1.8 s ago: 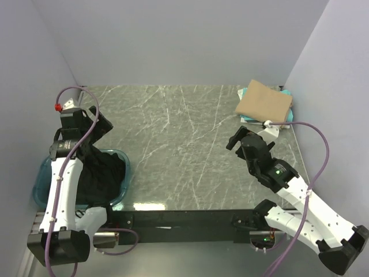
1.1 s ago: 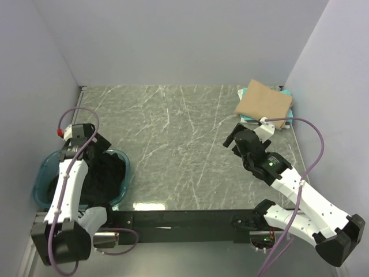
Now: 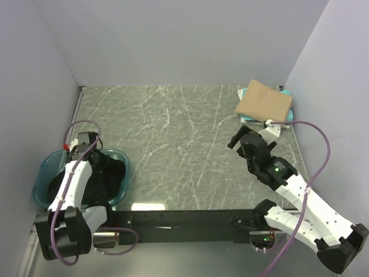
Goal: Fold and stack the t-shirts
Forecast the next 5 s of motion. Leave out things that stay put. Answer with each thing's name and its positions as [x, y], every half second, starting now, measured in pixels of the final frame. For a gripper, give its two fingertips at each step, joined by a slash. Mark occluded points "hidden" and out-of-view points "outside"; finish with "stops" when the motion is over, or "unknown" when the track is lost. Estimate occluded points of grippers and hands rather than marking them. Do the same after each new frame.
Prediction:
black t-shirt: [90, 179] [92, 150] [141, 103] [182, 124] [195, 144] [195, 144] [195, 144] [195, 144] [195, 144] [195, 145] [206, 154]
robot's left gripper: [106, 165]/[106, 165] [83, 121]/[83, 121] [121, 68]/[121, 68] [168, 108]/[177, 100] [152, 142]/[165, 134] [160, 144]/[173, 137] [154, 149]/[167, 142] [154, 151]/[166, 144] [153, 151]/[165, 144] [156, 131]/[167, 126] [180, 130]/[191, 127]
robot's right gripper: [234, 137]/[252, 147] [234, 131]/[253, 140] [237, 129]/[255, 138] [242, 129]/[260, 140] [236, 135]/[254, 144] [208, 140]/[224, 143] [197, 132]/[210, 134] [199, 131]/[207, 133] [200, 133]/[200, 133] [205, 126]/[205, 126] [233, 158]/[233, 158]

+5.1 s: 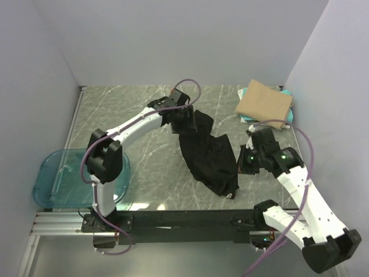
black t-shirt: [208, 156] [208, 156] [208, 156] [208, 155] [199, 111] [197, 82] [209, 133] [210, 139] [210, 139] [210, 139] [208, 144]
robot's left gripper: [185, 133]/[196, 130] [199, 133]/[209, 133] [203, 139]/[213, 139] [202, 138]/[202, 138] [166, 71]/[166, 71] [152, 51]/[154, 49] [159, 133]/[168, 129] [148, 148]/[155, 145] [142, 149]/[149, 146] [146, 149]/[151, 147] [142, 139]/[142, 139]
robot's right gripper: [234, 171]/[234, 171] [233, 177]/[233, 177] [231, 177]/[231, 177] [231, 172]/[231, 172] [240, 111]/[240, 111] [273, 89]/[273, 89] [253, 143]/[253, 143] [251, 144]/[251, 144] [248, 146]/[248, 146] [247, 147]/[247, 147] [238, 169]/[238, 169]

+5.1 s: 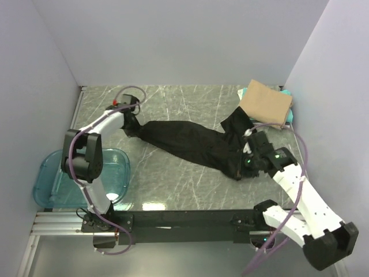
black t-shirt: [208, 144] [207, 154] [209, 155] [209, 155] [209, 155] [209, 155] [209, 155] [208, 150] [202, 116] [196, 101] [198, 110]
robot's left gripper: [139, 136]/[139, 136] [133, 138]/[133, 138] [134, 143]/[134, 143] [133, 142]/[133, 142] [133, 142]/[133, 142] [133, 142]/[133, 142] [133, 142]/[133, 142] [135, 132]/[135, 132] [133, 85]/[133, 85] [115, 58]/[115, 58] [82, 62]/[82, 62]
robot's right gripper: [235, 176]/[235, 176] [229, 190]/[239, 190] [233, 161]/[242, 164] [234, 155]/[241, 158] [233, 156]/[238, 158] [233, 156]/[238, 159] [234, 159]/[236, 160] [236, 143]/[236, 143] [248, 73]/[248, 73] [279, 44]/[279, 44] [331, 25]/[331, 25]

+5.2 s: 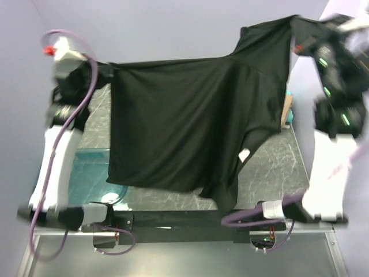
black t-shirt: [199, 114] [209, 110] [220, 106] [228, 108] [207, 131] [190, 143] stops
robot's left gripper: [111, 65]/[111, 65] [125, 65]/[125, 65] [113, 67]/[113, 67] [104, 66]/[104, 66] [138, 89]/[138, 89] [137, 100]/[149, 92] [155, 125]/[167, 117] [153, 144]/[165, 136] [150, 142]/[163, 134] [147, 141]/[160, 133] [146, 137]/[158, 129]
robot's right gripper: [294, 16]/[294, 16] [268, 34]/[268, 34] [309, 26]/[309, 26] [345, 20]/[345, 20] [265, 35]/[265, 35] [223, 80]/[238, 85] [226, 111]/[240, 116] [234, 150]/[246, 156] [236, 157]/[245, 161] [239, 161]/[241, 162] [248, 156]/[248, 156]

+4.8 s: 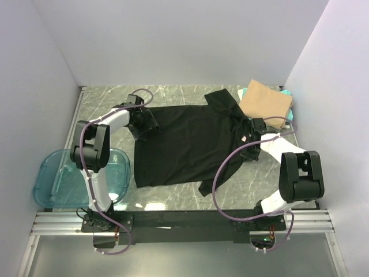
black t-shirt: [190, 143] [192, 138] [194, 133] [194, 132] [194, 132] [194, 132] [194, 132] [194, 133] [199, 133] stops
robot's left gripper: [147, 140]/[159, 131] [144, 134]/[157, 126] [140, 128]/[153, 121] [142, 124]/[156, 117] [143, 149]/[157, 141] [143, 150]/[157, 142] [143, 150]/[157, 142] [142, 150]/[156, 142] [146, 144]/[161, 139] [148, 143]/[164, 138] [141, 152]/[156, 146]
robot's right gripper: [244, 160]/[244, 160] [254, 152]/[254, 152] [257, 138]/[257, 138] [250, 136]/[257, 139] [242, 153]/[247, 156] [242, 156]/[247, 159] [241, 159]/[246, 161] [246, 160]/[246, 160] [258, 159]/[258, 159] [262, 158]/[262, 158] [261, 147]/[264, 149]

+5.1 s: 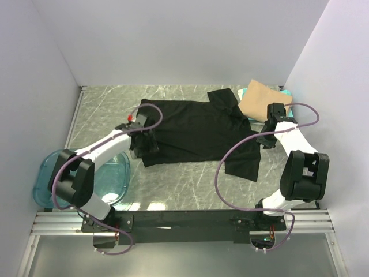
black t-shirt: [201, 133] [201, 133] [201, 133] [201, 133] [201, 133] [201, 133] [201, 133] [201, 134] [201, 135] [198, 138] [195, 141]
robot's left gripper: [142, 157]/[155, 152] [143, 164]/[151, 161] [143, 166]/[149, 163] [148, 164]/[148, 164] [146, 161]/[146, 161] [145, 158]/[145, 158] [146, 156]/[146, 156] [146, 156]/[146, 156] [145, 157]/[145, 157] [140, 164]/[140, 164] [137, 170]/[137, 170]
robot's right gripper: [260, 146]/[264, 147] [258, 144]/[261, 146] [257, 144]/[260, 146] [256, 146]/[259, 148] [252, 166]/[255, 168] [252, 171]/[255, 173] [250, 177]/[254, 180] [248, 180]/[248, 180] [248, 176]/[248, 176] [248, 180]/[248, 180] [247, 181]/[247, 181]

